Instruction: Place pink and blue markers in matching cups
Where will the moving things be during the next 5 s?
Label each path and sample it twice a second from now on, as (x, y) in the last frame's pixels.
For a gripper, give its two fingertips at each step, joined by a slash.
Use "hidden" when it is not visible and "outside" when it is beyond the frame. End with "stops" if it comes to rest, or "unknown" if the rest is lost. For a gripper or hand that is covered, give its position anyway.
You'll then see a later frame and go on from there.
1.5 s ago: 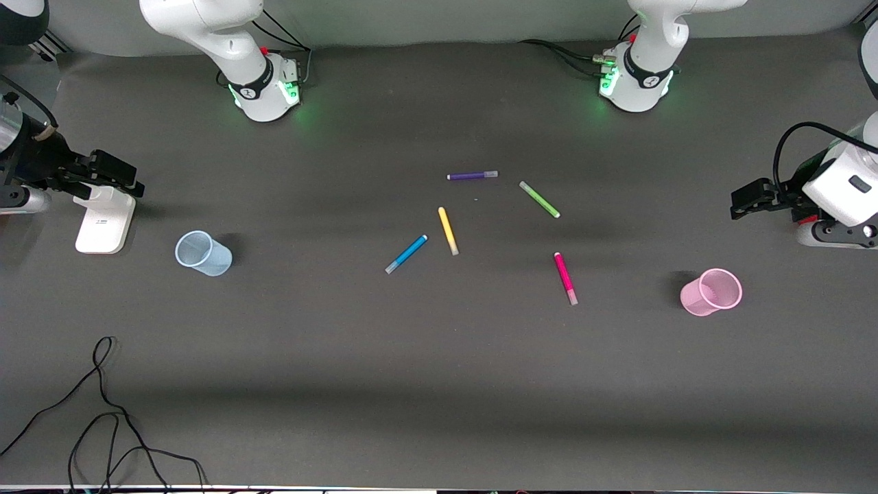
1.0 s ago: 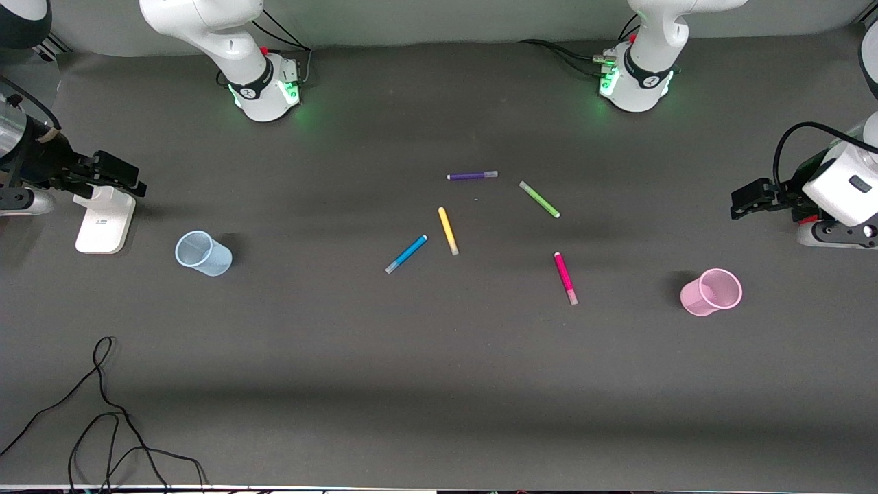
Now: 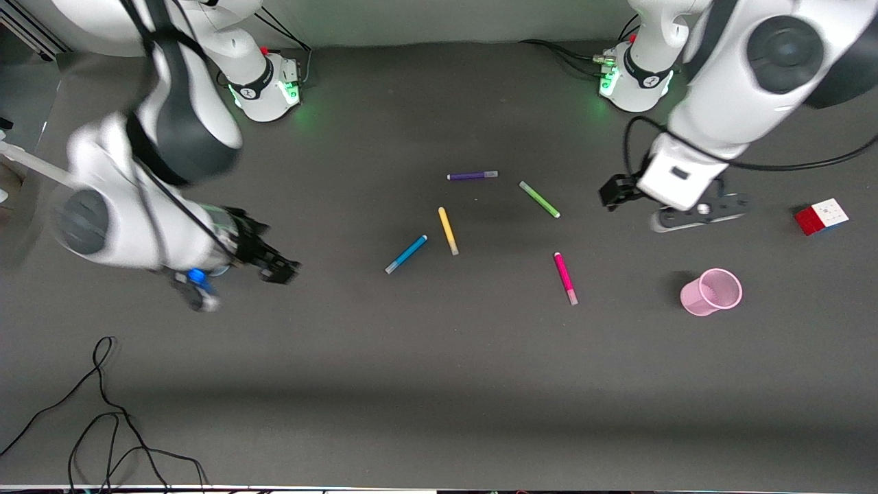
blue marker: (406, 254) (406, 254) (406, 254) (406, 254) (405, 255) (394, 265) (354, 266) (255, 247) (173, 254) (162, 253) (179, 252)
pink marker: (565, 279) (565, 279) (565, 279) (565, 279) (565, 279) (565, 279) (571, 278) (587, 277) (648, 270) (730, 250) (733, 246)
robot's left gripper: (612, 206)/(662, 196) (589, 227)/(634, 217) (565, 252)/(604, 245) (552, 263)/(588, 259) (548, 264)/(583, 259) (549, 265)/(578, 259) (561, 266)/(567, 265) (575, 273)/(582, 271) (642, 265)/(650, 263) (725, 235)/(734, 235) (730, 228)/(739, 229)
robot's right gripper: (266, 230)/(295, 265) (321, 265)/(344, 298) (371, 263)/(390, 294) (386, 250)/(403, 276) (386, 248)/(400, 270) (388, 262)/(391, 267) (337, 270)/(341, 276) (221, 252)/(226, 258) (149, 259)/(153, 265) (136, 261)/(141, 266) (146, 267)/(150, 272)

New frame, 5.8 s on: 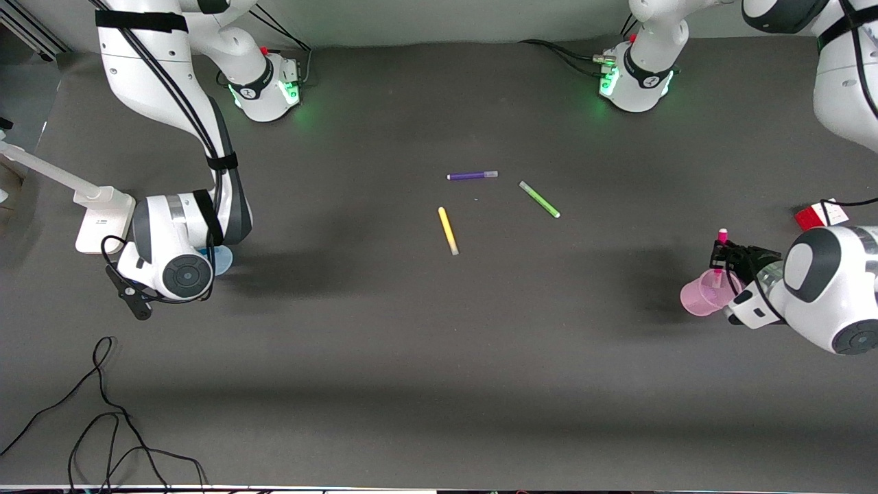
pink marker: (720, 259) (719, 265) (711, 287) stops
robot's left gripper: (718, 244)/(725, 244) (716, 250)/(726, 250) (723, 263)/(765, 261) (784, 250)/(836, 250) (790, 226)/(849, 229) (766, 207)/(826, 211) (751, 208)/(810, 213) (737, 212)/(796, 217) stops
robot's right gripper: (157, 258)/(167, 274) (150, 249)/(170, 282) (101, 229)/(130, 266) (59, 198)/(98, 229) (48, 190)/(87, 214) (79, 185)/(124, 197) (75, 166)/(121, 165) (91, 205)/(142, 199) (123, 212)/(171, 206) (117, 192)/(165, 186) (96, 207)/(144, 203)

